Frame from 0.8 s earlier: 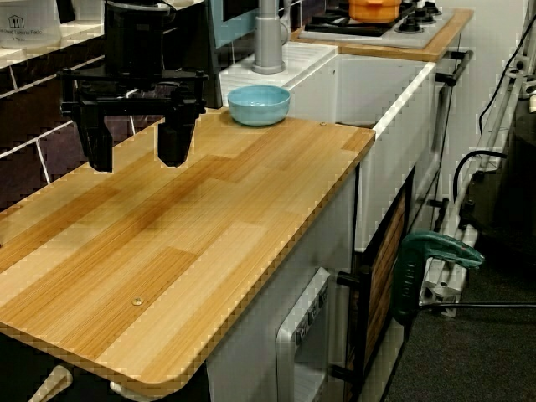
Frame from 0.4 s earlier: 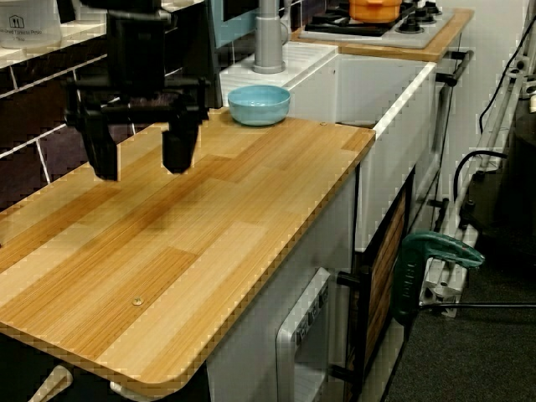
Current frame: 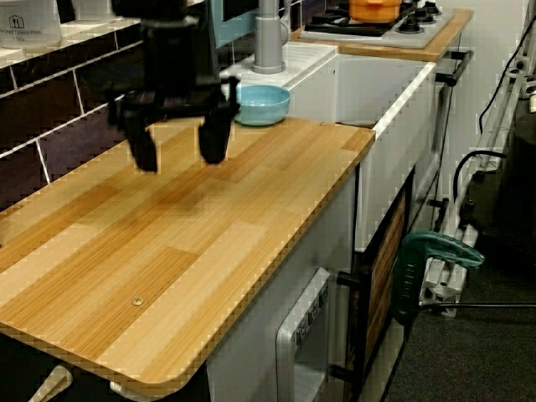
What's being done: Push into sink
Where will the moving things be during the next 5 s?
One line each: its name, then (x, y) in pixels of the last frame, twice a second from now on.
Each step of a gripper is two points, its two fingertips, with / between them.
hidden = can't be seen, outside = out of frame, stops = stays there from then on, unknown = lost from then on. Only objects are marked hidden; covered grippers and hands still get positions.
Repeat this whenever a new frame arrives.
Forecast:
black robot gripper: (148, 171)/(214, 163) (150, 161)/(207, 156) (151, 151)/(200, 149) (153, 142)/(194, 142) (164, 136)/(202, 137) (178, 130)/(214, 132) (191, 125)/(226, 127) (202, 123)/(234, 124) (227, 115)/(260, 117) (256, 106)/(291, 108) (276, 100)/(311, 102)

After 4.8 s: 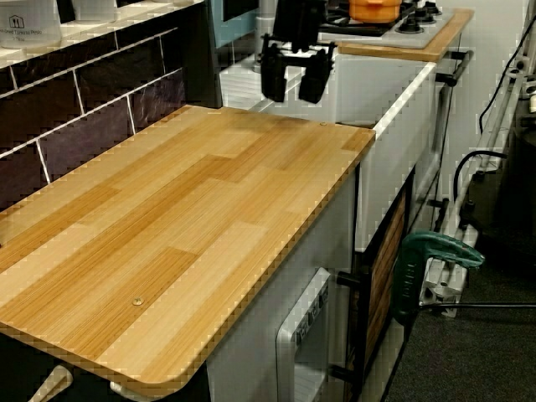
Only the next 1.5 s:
black robot gripper: (274, 100)/(309, 102) (278, 98)/(313, 101) (283, 96)/(317, 100) (287, 94)/(321, 98)

